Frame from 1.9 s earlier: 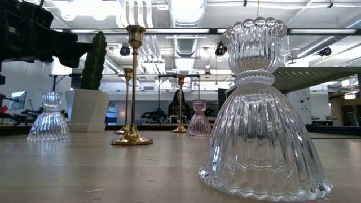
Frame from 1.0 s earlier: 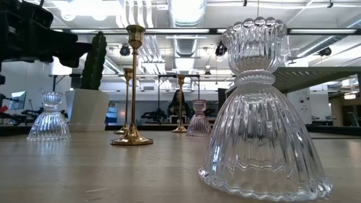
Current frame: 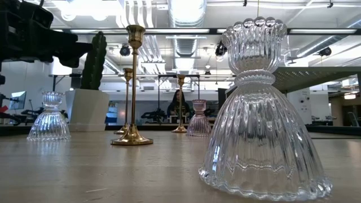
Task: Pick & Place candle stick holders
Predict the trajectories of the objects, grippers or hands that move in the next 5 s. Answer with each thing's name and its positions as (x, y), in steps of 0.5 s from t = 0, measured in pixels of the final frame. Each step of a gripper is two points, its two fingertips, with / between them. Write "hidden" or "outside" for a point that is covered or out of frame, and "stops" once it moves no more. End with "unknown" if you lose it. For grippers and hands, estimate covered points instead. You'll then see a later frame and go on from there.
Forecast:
clear ribbed glass candle holder: (261, 114) (261, 114) (261, 114) (261, 114) (261, 114) (261, 114) (261, 114) (261, 114) (261, 114) (255, 107) (270, 28)
robot's right gripper: outside outside outside outside outside outside/(270, 34) (248, 12)/(261, 47) (263, 36)/(274, 61) (259, 42)/(269, 65) (254, 58)/(255, 61) outside

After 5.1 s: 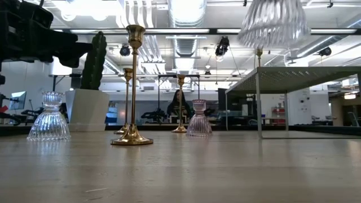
clear ribbed glass candle holder: (274, 9) (272, 23) (270, 36) (268, 50) (269, 56) (269, 63) (269, 66) stops
robot's right gripper: outside outside (267, 21)/(268, 21) (268, 40)/(269, 41) (272, 52)/(272, 52) (269, 60)/(270, 61) (270, 61)/(270, 62) (271, 65)/(271, 65) (271, 64)/(272, 65) (266, 61)/(273, 65) (265, 47)/(272, 51)

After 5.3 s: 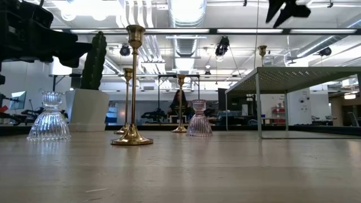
robot's right gripper: (267, 22)/(272, 27) outside outside (218, 22)/(219, 25) (203, 64)/(207, 66) (196, 79)/(200, 81) (200, 83)/(201, 85) (201, 91)/(202, 93) (200, 98)/(201, 100) (198, 106)/(200, 107) (201, 104)/(202, 104)

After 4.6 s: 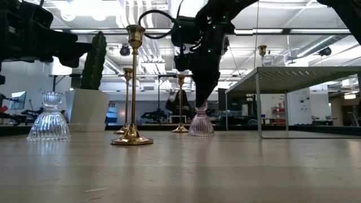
pink ribbed glass candle holder: (201, 119) (205, 116) (199, 73) (206, 48) (222, 37) (252, 47) (283, 58) (282, 63) stops
robot's right gripper: (199, 106)/(200, 107) (204, 100)/(204, 100) (201, 58)/(201, 58) (210, 32)/(210, 33) (228, 20)/(228, 21) (267, 37)/(267, 37) (281, 47)/(281, 47) (279, 55)/(280, 55) stops

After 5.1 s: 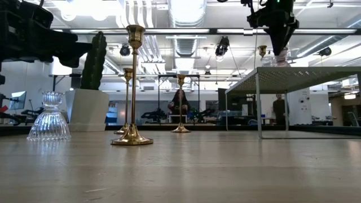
robot's left gripper: (92, 44)/(77, 36) (92, 44)/(77, 36) (92, 44)/(77, 36) (92, 44)/(77, 36) (92, 44)/(77, 36) (92, 44)/(77, 35) (84, 54)/(73, 39) (69, 76)/(69, 60) (46, 60)/(47, 51) (30, 85)/(27, 78) (26, 89)/(23, 82)
robot's right gripper: (277, 56)/(280, 56) (272, 50)/(277, 51) (255, 15)/(262, 21) outside outside outside outside outside (298, 9)/(298, 9) (297, 5)/(297, 5) (298, 8)/(298, 8)

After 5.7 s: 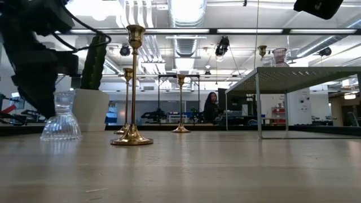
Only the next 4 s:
clear ribbed glass candle holder: (62, 118) (78, 118) (85, 118) (94, 114) (109, 69) (138, 35) (171, 9) (198, 8) (224, 8)
robot's left gripper: (52, 109)/(54, 103) (82, 104)/(84, 96) (92, 108)/(94, 101) (102, 96)/(103, 92) (118, 54)/(117, 47) outside outside outside outside
robot's right gripper: (298, 8)/(298, 8) (297, 8)/(297, 9) (296, 8)/(296, 8) (293, 5)/(293, 5) (292, 1)/(292, 1) outside outside outside outside

